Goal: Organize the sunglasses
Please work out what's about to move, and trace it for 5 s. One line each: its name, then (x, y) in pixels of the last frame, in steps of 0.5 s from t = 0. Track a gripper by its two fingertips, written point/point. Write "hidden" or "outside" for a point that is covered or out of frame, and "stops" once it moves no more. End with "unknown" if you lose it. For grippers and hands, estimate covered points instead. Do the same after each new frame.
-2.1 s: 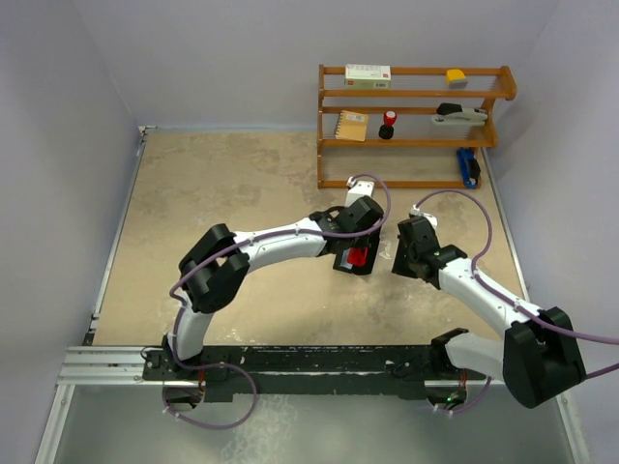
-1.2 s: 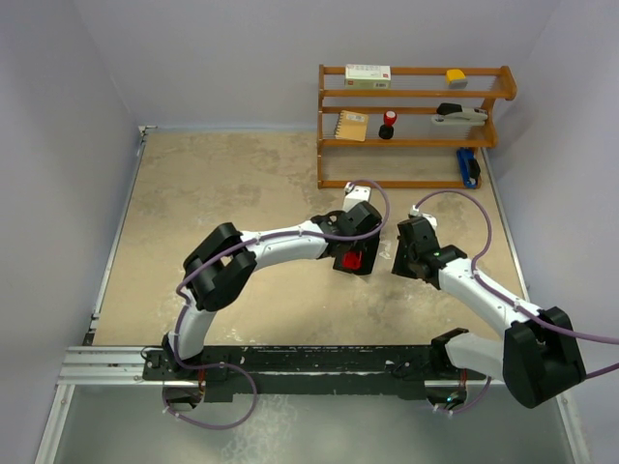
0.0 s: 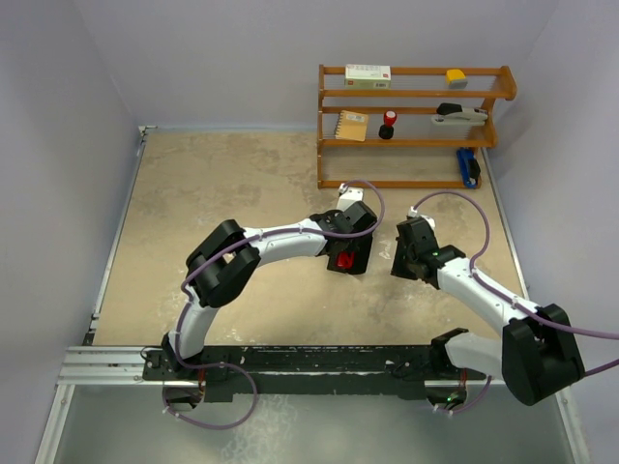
robot's left gripper: (343, 241)/(349, 242) (345, 233)/(351, 234) (323, 228)/(324, 228) (322, 233)/(323, 233) (328, 236)/(329, 236) (327, 243)/(328, 243) (330, 244)/(331, 244) stops
robot's right gripper: (394, 269)/(398, 270) (394, 269)/(398, 270) (392, 257)/(392, 257) (371, 242)/(371, 242) (354, 238)/(354, 238) (347, 241)/(347, 241) (346, 242)/(346, 242) (343, 246)/(343, 246) (341, 246)/(341, 246) (343, 247)/(343, 247) (354, 240)/(354, 240)

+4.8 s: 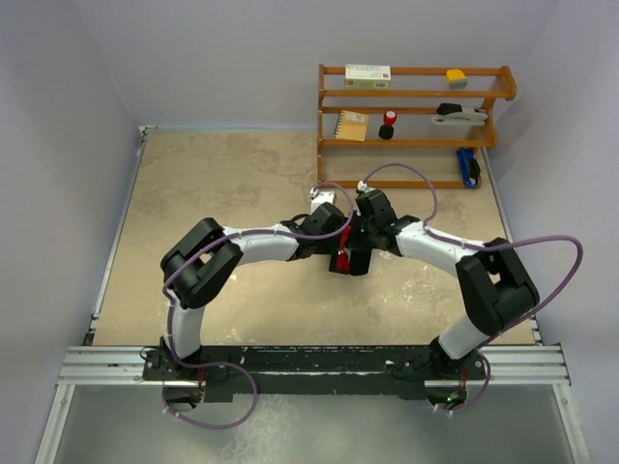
black glasses case: (352, 248) (352, 248) (351, 248) (346, 247) (340, 246) stops
robot's left gripper: (331, 246)/(332, 246) (331, 246)/(332, 246) (331, 246)/(333, 246) (332, 246)/(333, 246) (330, 247)/(330, 247) (334, 234)/(335, 234) (335, 243)/(336, 243) (333, 246)/(334, 246) (326, 243)/(329, 243) (313, 231)/(334, 232) (300, 227)/(334, 228)
robot's right gripper: (347, 245)/(347, 245) (380, 239)/(380, 239) (375, 252)/(375, 252) (356, 249)/(356, 249) (351, 249)/(351, 249) (349, 250)/(349, 250) (349, 250)/(349, 250) (352, 246)/(352, 246) (360, 242)/(366, 243) (354, 241)/(380, 243) (355, 243)/(386, 245)

